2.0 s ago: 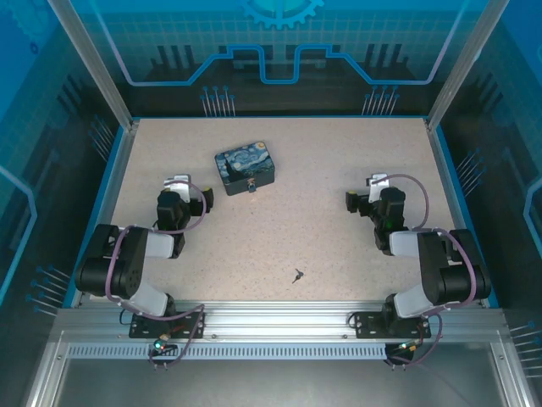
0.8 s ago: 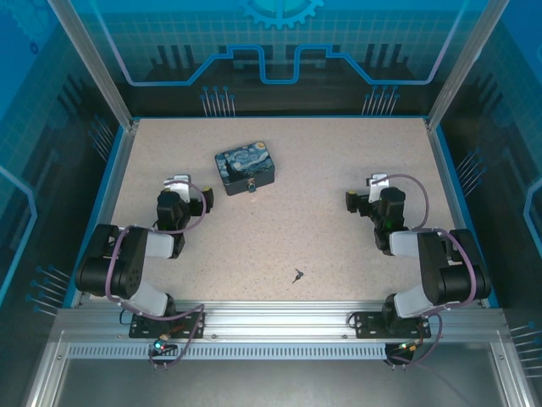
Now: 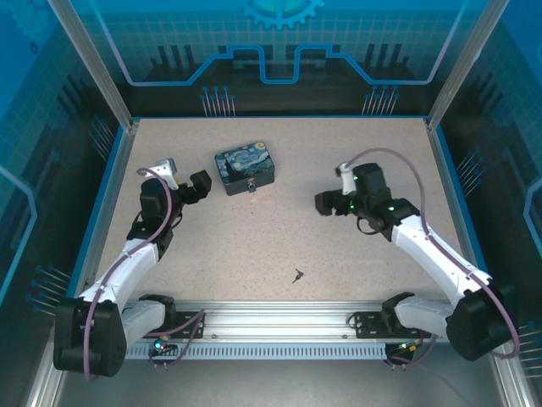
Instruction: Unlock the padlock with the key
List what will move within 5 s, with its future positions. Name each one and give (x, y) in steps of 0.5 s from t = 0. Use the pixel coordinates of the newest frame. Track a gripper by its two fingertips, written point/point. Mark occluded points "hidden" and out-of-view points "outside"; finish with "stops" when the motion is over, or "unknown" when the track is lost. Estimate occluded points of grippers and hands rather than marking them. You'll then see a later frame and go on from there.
robot's left gripper: (178, 180)/(204, 172) (181, 184)/(204, 174) (181, 187)/(205, 176) (181, 187)/(204, 176) (181, 187)/(204, 177) (181, 187)/(204, 177) (181, 187)/(205, 177) (181, 187)/(205, 177) (181, 187)/(205, 177) (194, 182)/(216, 173) (246, 180)/(264, 174)
robot's right gripper: (320, 198)/(344, 193) (292, 269)/(307, 260) (294, 277)/(304, 270) (296, 276)/(306, 268) (299, 276)/(310, 268) (305, 276)/(316, 268) (302, 279)/(311, 272) (306, 277)/(309, 275) (308, 272)/(308, 272) (307, 251)/(307, 251) (301, 213)/(302, 213)

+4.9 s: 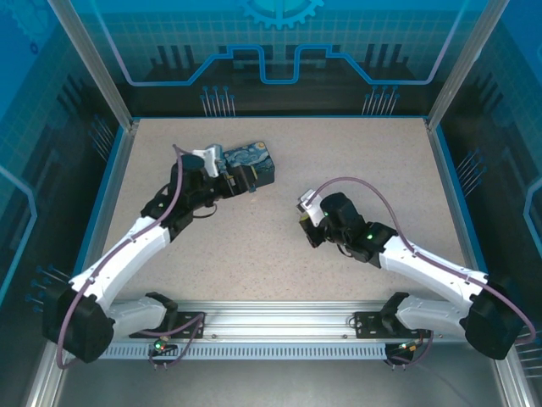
small metal key: hidden (294, 198) (293, 198) (293, 198) (292, 195) (295, 193) (297, 192) (297, 191) (300, 192) (306, 196) (314, 203)
robot's left gripper: (235, 179)/(254, 173) (276, 191)/(289, 187) (290, 199)/(298, 196) (294, 197)/(295, 197) (292, 193)/(292, 193) (293, 191)/(293, 191) (296, 190)/(297, 190) (297, 191)/(297, 191) (294, 186)/(299, 194) (237, 147)/(258, 153) (238, 132)/(264, 133)
robot's right gripper: (303, 219)/(303, 219) (299, 203)/(299, 203) (297, 199)/(298, 199) (298, 200)/(298, 199) (307, 201)/(320, 186) (306, 200)/(309, 189) (301, 198)/(302, 190) (298, 196)/(299, 192) (300, 195)/(300, 195) (309, 198)/(309, 198) (317, 207)/(318, 207)

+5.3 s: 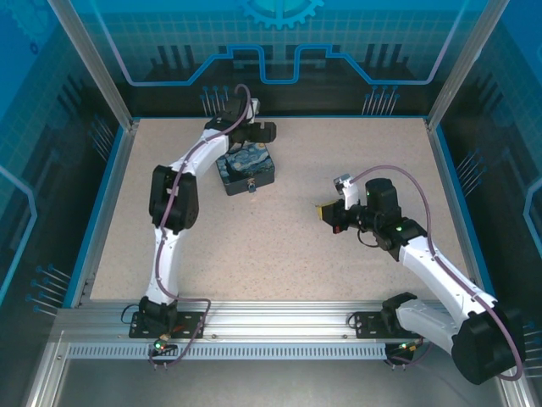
small metal key: (318, 207) (318, 207) (321, 207) (322, 208) (306, 210) (272, 205) (262, 203) stops
blue Starry Night tin box: (245, 168) (248, 170) (252, 190) (255, 202) (255, 202) (255, 202) (255, 202) (254, 202) (256, 200) stops
small padlock: (252, 187) (252, 191) (247, 210) (243, 221) (243, 221) (243, 221) (243, 221) (243, 221) (245, 220) hidden hidden
robot's left gripper: (245, 131)/(270, 133) (258, 144)/(275, 146) (280, 168)/(292, 174) (285, 176)/(297, 184) (246, 158)/(263, 164) (219, 204)/(236, 200) (227, 215)/(240, 207) (230, 215)/(241, 208) (238, 216)/(248, 210) (245, 215)/(254, 210) (248, 218)/(257, 214)
robot's right gripper: (319, 209)/(320, 208) (320, 208)/(320, 208) (321, 208)/(321, 208) (323, 210)/(323, 210) (314, 214)/(314, 214) (274, 209)/(274, 209) (263, 207)/(263, 207) stops

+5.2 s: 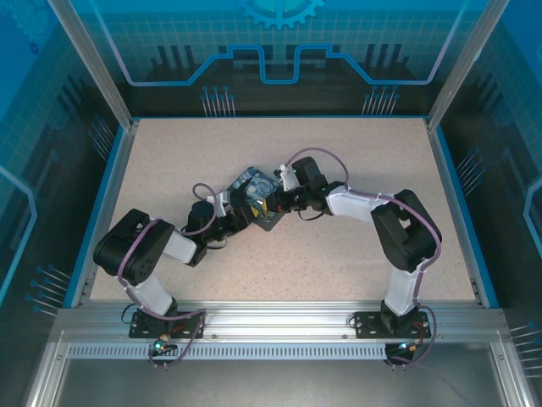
small metal key: (262, 203) (262, 203) (262, 203) (262, 203) (262, 203) (262, 203) (262, 203) (265, 202) (270, 199) stops
blue Starry Night tin box: (258, 198) (260, 198) (262, 197) (263, 197) (263, 197) (263, 197) (263, 197) (264, 196) (267, 195) (270, 193) (273, 191)
robot's left gripper: (249, 217)/(256, 213) (249, 216)/(256, 212) (247, 215)/(255, 210) (246, 215)/(253, 211) (237, 219)/(245, 216) (234, 216)/(244, 214) (239, 211)/(248, 211) (242, 213)/(252, 213) (245, 210)/(255, 210) (251, 208)/(260, 209) (257, 208)/(265, 209)
robot's right gripper: (264, 207)/(264, 207) (264, 206)/(265, 206) (264, 207)/(265, 207) (264, 206)/(265, 206) (264, 206)/(265, 206) (265, 207)/(265, 207) (265, 207)/(265, 207) (267, 205)/(267, 205) (274, 202)/(275, 202) stops

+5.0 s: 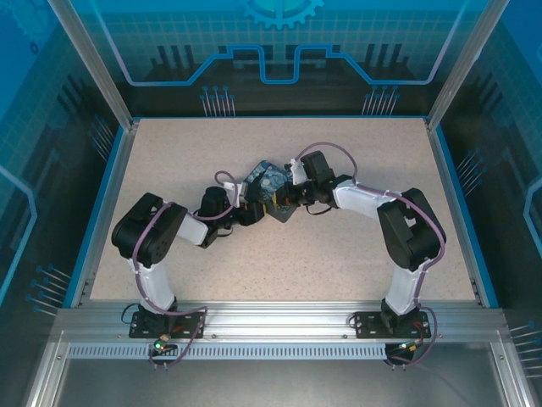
small metal key: (272, 197) (272, 196) (273, 196) (273, 196) (276, 198) (293, 220) (290, 225) (284, 220) stops
robot's left gripper: (257, 208)/(265, 209) (259, 207)/(268, 208) (261, 209)/(269, 210) (265, 207)/(271, 208) (265, 207)/(270, 207) (262, 205)/(266, 205) (269, 210)/(272, 208) stops
robot's right gripper: (276, 200)/(276, 200) (276, 200)/(276, 200) (276, 199)/(276, 199) (276, 198)/(277, 198) (277, 198)/(277, 198) (297, 211)/(297, 211) (290, 225)/(290, 225) (285, 221)/(285, 221) (286, 219)/(286, 219) stops

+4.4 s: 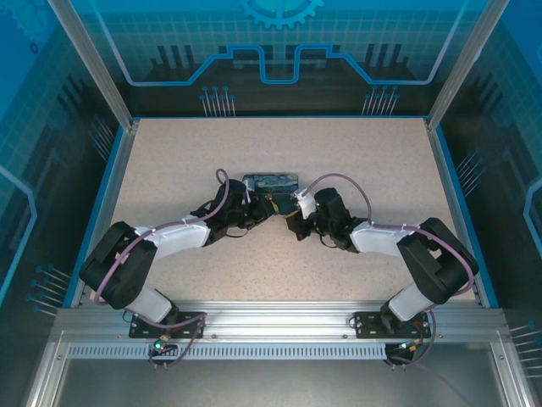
robot's right gripper: (286, 219)/(286, 219) (286, 217)/(286, 217) (285, 217)/(285, 217) (285, 216)/(285, 216) (284, 214)/(285, 214) (282, 213)/(282, 212) (281, 212)/(281, 212) (279, 211)/(279, 211) (282, 213)/(285, 210) (289, 212)/(294, 208) (282, 216)/(286, 214)

